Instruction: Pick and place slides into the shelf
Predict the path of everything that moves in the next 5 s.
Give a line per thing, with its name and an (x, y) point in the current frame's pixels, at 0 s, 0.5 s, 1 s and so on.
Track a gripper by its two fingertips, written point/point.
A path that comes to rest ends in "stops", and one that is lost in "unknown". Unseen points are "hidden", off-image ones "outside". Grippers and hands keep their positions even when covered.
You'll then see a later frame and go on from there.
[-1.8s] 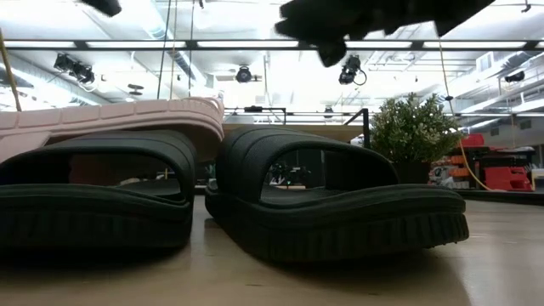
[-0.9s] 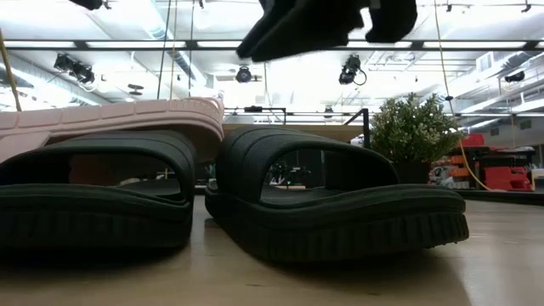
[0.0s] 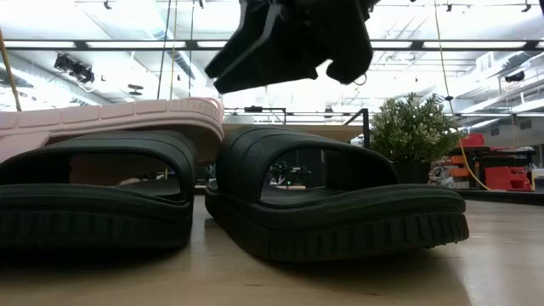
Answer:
pink slide sandal: (94, 138) (94, 138) (92, 138) (90, 138) (87, 134) (97, 111) (132, 65) (186, 34) (212, 36) stops
black slide sandal: (90, 193) (90, 193) (90, 193) (90, 193) (95, 192) (109, 192) (117, 192) stops
robot's left gripper: outside outside outside outside outside outside outside (55, 9)/(41, 11) (139, 41)/(127, 47) (165, 43)/(154, 49) (162, 45)/(158, 47)
robot's right gripper: (217, 87)/(208, 72) (215, 132)/(204, 106) (208, 138)/(199, 113) (204, 140)/(198, 118) (199, 135)/(198, 129) (192, 85)/(192, 82) (229, 7)/(227, 6) outside stops

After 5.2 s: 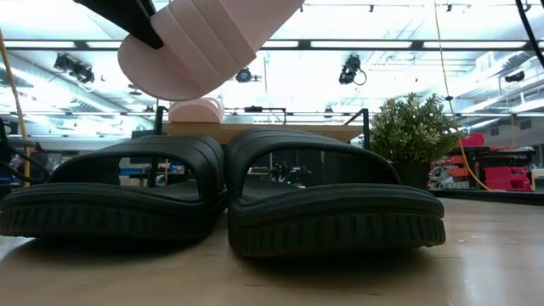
pink slide sandal: (211, 37) (215, 37) (225, 32) (234, 26) hidden (245, 2) (244, 35) (241, 70) (241, 78) (242, 76) (245, 71)
robot's left gripper: (163, 44)/(158, 47) (167, 41)/(163, 44) (171, 39)/(168, 42) outside outside (231, 9)/outside (230, 46)/(230, 37) (225, 66)/(227, 58) (224, 79)/(226, 72) (226, 70)/(229, 61) (225, 72)/(229, 62)
robot's right gripper: outside outside outside outside outside outside (312, 14)/outside (299, 17)/(294, 3) stops

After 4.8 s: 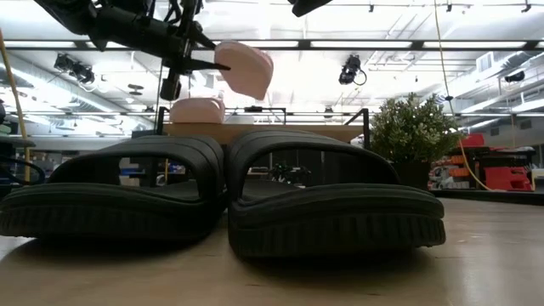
pink slide sandal: (245, 69) (244, 75) (243, 79) (244, 85) (245, 87) (248, 85) (251, 84) (254, 82) (260, 78) (266, 73) (274, 89)
robot's left gripper: (227, 67)/(230, 57) (225, 70)/(228, 61) (224, 73)/(228, 63) (226, 81)/(230, 72) (225, 83)/(231, 69) (229, 77)/(235, 58) (229, 76)/(233, 65) (227, 78)/(231, 68) (229, 57)/(232, 50) (240, 62)/(243, 56) (255, 81)/(259, 75)
robot's right gripper: (296, 15)/(291, 2) (294, 13)/(289, 1) (292, 12)/outside (292, 11)/(288, 0) (292, 11)/(287, 2) (282, 1)/outside (282, 1)/outside (282, 1)/outside (282, 1)/outside (282, 1)/outside (290, 9)/(285, 4)

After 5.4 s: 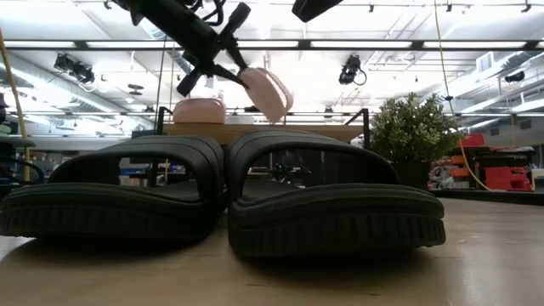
pink slide sandal: (266, 94) (258, 97) (258, 96) (256, 97) (253, 99) stops
robot's left gripper: (248, 85)/(252, 80) (240, 92)/(244, 87) (239, 93)/(243, 88) (235, 93)/(246, 81) (233, 96)/(249, 79) (231, 98)/(251, 74) (231, 89)/(251, 61) (209, 8)/outside outside outside outside
robot's right gripper: (302, 21)/(296, 15) (302, 25)/(295, 18) (301, 26)/(294, 20) (302, 26)/(295, 20) (302, 25)/(295, 21) (302, 25)/(295, 21) (303, 25)/(295, 21) (306, 29)/(299, 24) (299, 43)/(295, 38) (291, 48)/(290, 44) (285, 62)/(286, 58)

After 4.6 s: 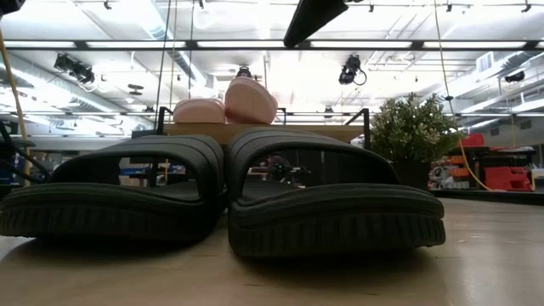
robot's right gripper: (287, 48)/(287, 45) (284, 64)/(286, 59) (255, 56)/(256, 53) (245, 92)/(247, 84) (250, 95)/(250, 94) (250, 96)/(250, 94) (256, 89)/(257, 87) (252, 88)/(253, 86) (247, 97)/(248, 94) (242, 99)/(246, 94) (240, 93)/(244, 88)

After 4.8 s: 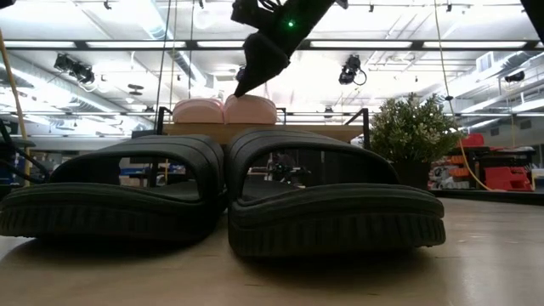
robot's left gripper: outside outside outside outside outside outside outside outside outside outside (98, 18)/(94, 15)
robot's right gripper: (236, 94)/(241, 90) (257, 90)/(259, 86) (278, 105)/(278, 104) (285, 118)/(285, 118) (273, 122)/(273, 122) (272, 122)/(272, 122) (268, 120)/(268, 120) (274, 119)/(275, 118) (309, 67)/(308, 74) (369, 11)/(358, 27) outside/(354, 1)

